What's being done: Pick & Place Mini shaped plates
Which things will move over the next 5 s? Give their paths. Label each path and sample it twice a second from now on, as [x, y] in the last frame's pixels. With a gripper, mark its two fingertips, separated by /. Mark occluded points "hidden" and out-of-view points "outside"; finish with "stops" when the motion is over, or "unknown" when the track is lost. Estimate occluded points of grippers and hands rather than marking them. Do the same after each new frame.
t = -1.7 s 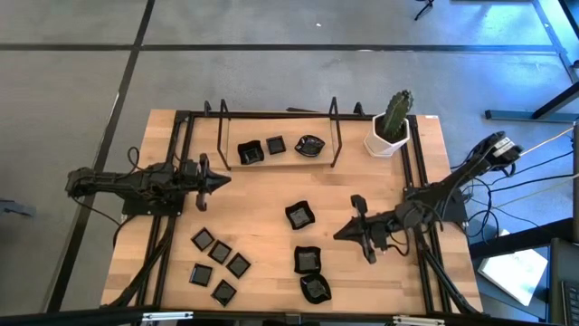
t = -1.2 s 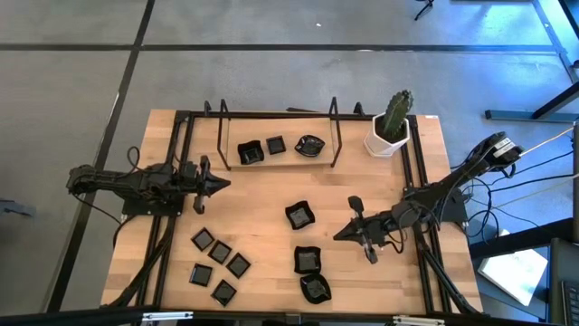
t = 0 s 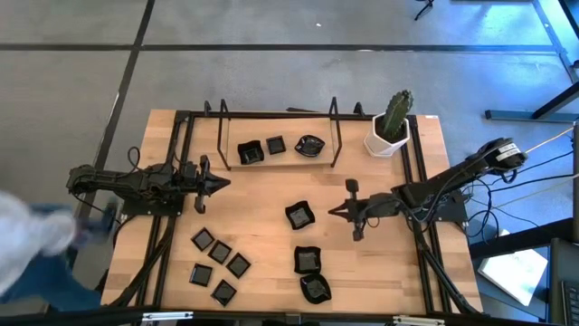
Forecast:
black wavy square bowl: [308, 260] [308, 260] [308, 260] [308, 260] [308, 260] [308, 260] [308, 260] [308, 260] [308, 259] [296, 212] [268, 159]
robot's left gripper: [230, 182]/[230, 182] [232, 180]/[232, 180] [245, 196]/[245, 197] [282, 245]/[281, 246] [295, 279]/[290, 287] [296, 263]/[287, 273] [300, 258]/[290, 263] [303, 256]/[295, 258] [298, 258]/[298, 258] [292, 243]/[292, 243] [266, 151]/[266, 151]

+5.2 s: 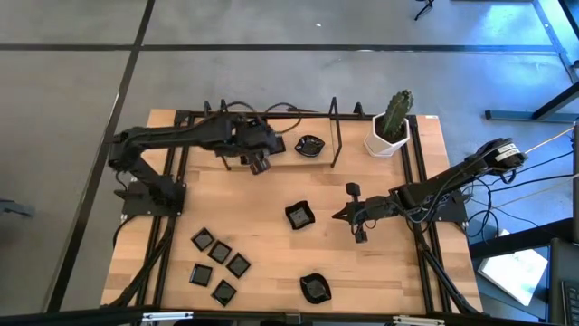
robot's left gripper: [258, 143]/[258, 143] [252, 158]/[252, 158] [254, 157]/[254, 157] [253, 161]/[254, 161] [253, 155]/[255, 160] [252, 182]/[252, 183] [245, 207]/[245, 207] [237, 199]/[237, 199] [235, 198]/[235, 198] [237, 187]/[237, 187] [234, 177]/[234, 177]
robot's right gripper: [331, 217]/[331, 217] [331, 217]/[331, 217] [331, 217]/[331, 217] [331, 218]/[331, 217] [331, 218]/[331, 217] [331, 218]/[331, 217] [326, 217]/[325, 216] [317, 204]/[317, 204] [305, 209]/[305, 209] [288, 230]/[288, 230] [252, 248]/[251, 245]

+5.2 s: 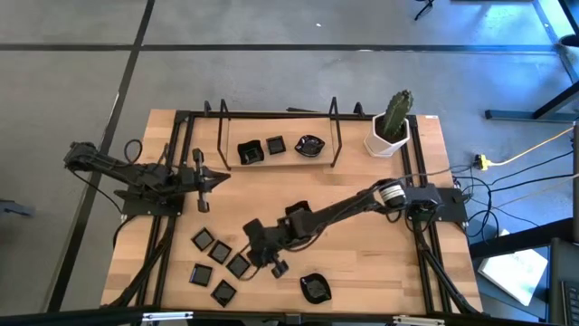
small black square plate: [238, 265] [238, 265] [238, 265] [238, 265] [238, 263] [240, 252] [253, 220] [275, 150] [277, 145] stops
robot's right gripper: [252, 258]/[248, 252] [243, 271]/[239, 265] [243, 274]/[239, 267] [246, 274]/[242, 268] [244, 269]/[241, 264] [241, 263]/[240, 262] [254, 233]/[254, 233] [269, 160]/[269, 160] [274, 133]/[274, 133] [279, 138]/[279, 138] [276, 140]/[276, 140]

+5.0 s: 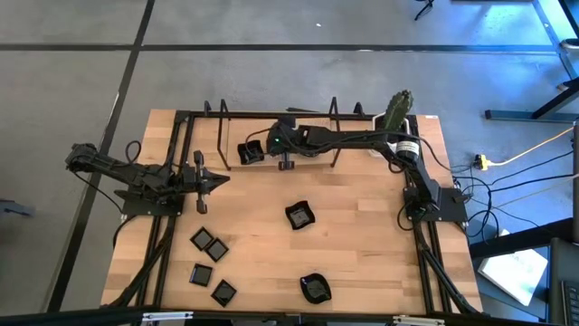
robot's right gripper: [276, 140]/[276, 140] [276, 143]/[276, 143] [273, 143]/[273, 143] [272, 148]/[272, 148] [276, 147]/[276, 147] [276, 147]/[276, 147] [275, 148]/[275, 147] [275, 150]/[275, 149] [275, 152]/[275, 146] [271, 152]/[270, 146] [276, 152]/[276, 151]

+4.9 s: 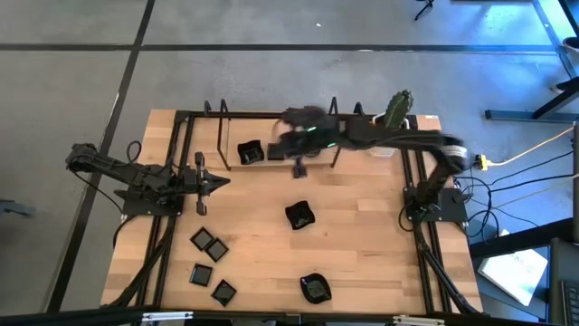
robot's left gripper: [230, 180]/[230, 181] [231, 182]/[231, 183] [228, 181]/[228, 181] [231, 190]/[231, 190] [265, 193]/[265, 194] [289, 239]/[288, 240] [304, 277]/[297, 285] [311, 288]/[303, 295] [305, 283]/[296, 289] [309, 279]/[300, 284] [306, 280]/[304, 282]
robot's right gripper: [268, 152]/[268, 150] [346, 172]/[346, 172] [354, 195]/[353, 195] [355, 203]/[354, 202] [351, 207]/[350, 206] stops

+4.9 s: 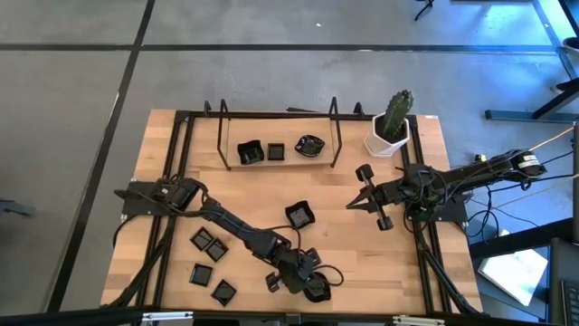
black leaf-shaped dish: [316, 287] [321, 270] [318, 227] [317, 164] [312, 146] stops
robot's left gripper: [307, 280]/[302, 282] [309, 279]/[308, 279] [301, 233]/[301, 233] [309, 164]/[309, 164] [304, 153]/[304, 153] [301, 153]/[301, 153] [302, 154]/[301, 156] [303, 146]/[301, 152] [242, 162]/[242, 163] [236, 173]/[236, 173] [239, 184]/[239, 185]
robot's right gripper: [349, 207]/[349, 206] [349, 207]/[348, 206] [349, 207]/[348, 206] [348, 207]/[348, 206] [348, 207]/[348, 206] [348, 208]/[347, 207] [348, 208]/[347, 207] [347, 208]/[347, 207] [347, 208]/[346, 207] [341, 210]/[340, 209] [333, 208]/[332, 206]

